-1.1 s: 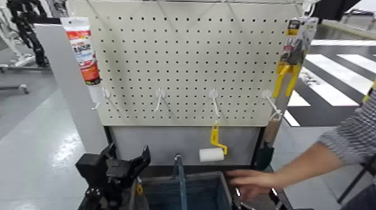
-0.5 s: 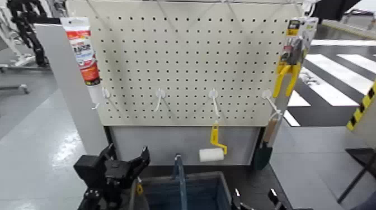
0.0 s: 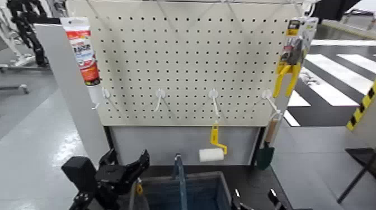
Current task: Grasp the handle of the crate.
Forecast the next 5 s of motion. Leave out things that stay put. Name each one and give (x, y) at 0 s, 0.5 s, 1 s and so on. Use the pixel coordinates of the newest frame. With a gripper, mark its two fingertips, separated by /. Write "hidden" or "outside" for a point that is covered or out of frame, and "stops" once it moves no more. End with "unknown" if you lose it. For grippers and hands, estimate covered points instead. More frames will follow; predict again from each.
robot's left gripper: (116, 154)/(146, 154) (126, 163)/(150, 158) (136, 171)/(153, 162) (149, 185)/(158, 169) (152, 191)/(155, 172) (161, 192)/(159, 172) (168, 190)/(164, 169) (176, 187)/(172, 166) (181, 186)/(177, 165) (188, 183)/(185, 166) (192, 176)/(191, 173)

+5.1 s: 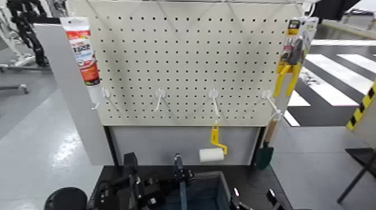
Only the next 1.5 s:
blue-gray crate with handle: (181, 192) (182, 192) (186, 192) (193, 195)
robot's left gripper: (192, 176)/(192, 174) (193, 177)/(193, 176) (198, 179)/(198, 178) (206, 184)/(206, 184)

